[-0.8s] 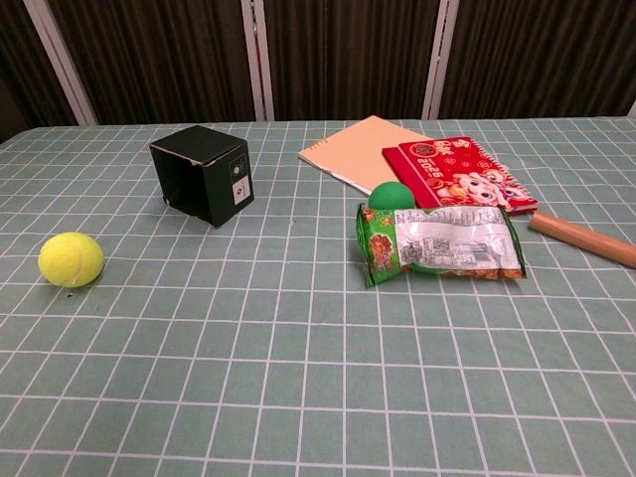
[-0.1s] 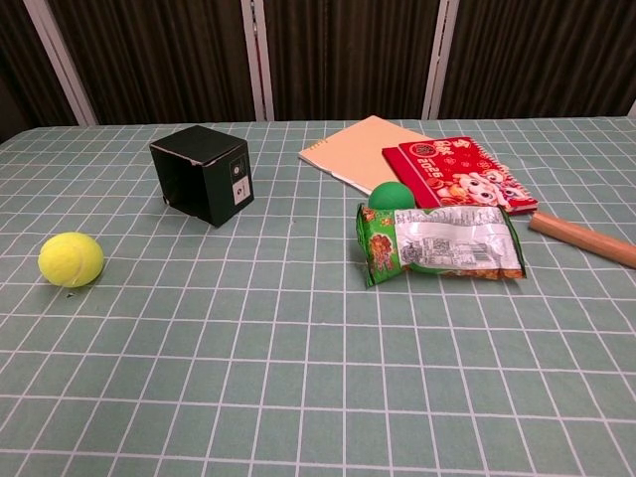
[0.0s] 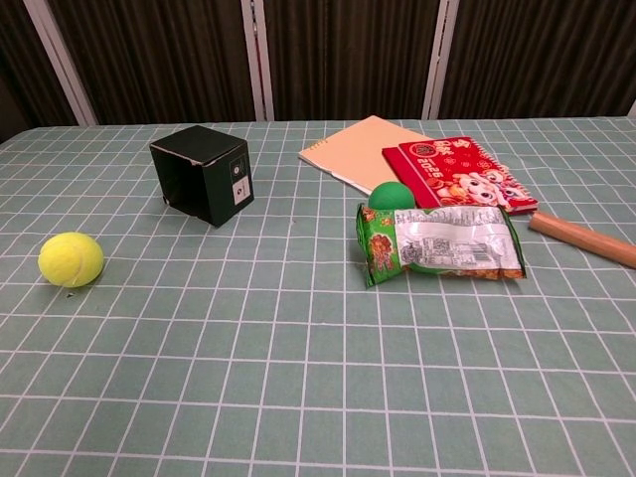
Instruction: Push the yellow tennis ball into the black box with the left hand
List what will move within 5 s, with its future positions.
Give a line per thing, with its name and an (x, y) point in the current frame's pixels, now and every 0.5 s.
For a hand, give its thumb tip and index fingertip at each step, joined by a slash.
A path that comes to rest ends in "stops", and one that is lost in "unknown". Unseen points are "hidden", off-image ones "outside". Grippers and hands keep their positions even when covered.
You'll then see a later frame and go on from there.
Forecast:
yellow tennis ball: (71, 259) (71, 259) (71, 259) (77, 256) (97, 247) (131, 231) (159, 215) (185, 199) (199, 189) (204, 183) (205, 183)
left five-fingered robot hand: outside outside outside outside (43, 291)/(54, 279) (82, 273)/(99, 256) (108, 266)/(136, 236) (130, 262)/(166, 214) (146, 259)/(184, 196) (151, 255)/(191, 179) (108, 256)/(155, 165)

